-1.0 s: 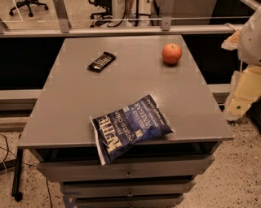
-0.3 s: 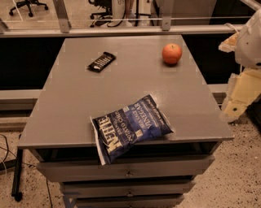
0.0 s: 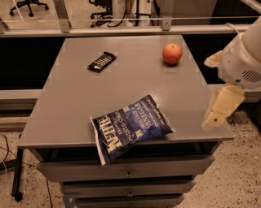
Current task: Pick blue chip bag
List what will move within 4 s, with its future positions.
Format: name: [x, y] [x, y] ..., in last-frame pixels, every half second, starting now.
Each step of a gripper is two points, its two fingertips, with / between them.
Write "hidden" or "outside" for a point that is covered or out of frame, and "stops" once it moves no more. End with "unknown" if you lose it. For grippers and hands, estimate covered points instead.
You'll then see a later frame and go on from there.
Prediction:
blue chip bag: [128, 127] [128, 127] [128, 127] [127, 125] [124, 121] [128, 116] [138, 105] [151, 90] [165, 74]
robot gripper: [207, 128]/[205, 63] [176, 134]/[183, 81] [154, 134]/[166, 90] [147, 129]/[154, 101] [144, 118]/[147, 110] [149, 109]/[151, 104] [158, 96]/[161, 92] [171, 80]/[173, 77] [184, 64]/[185, 61]

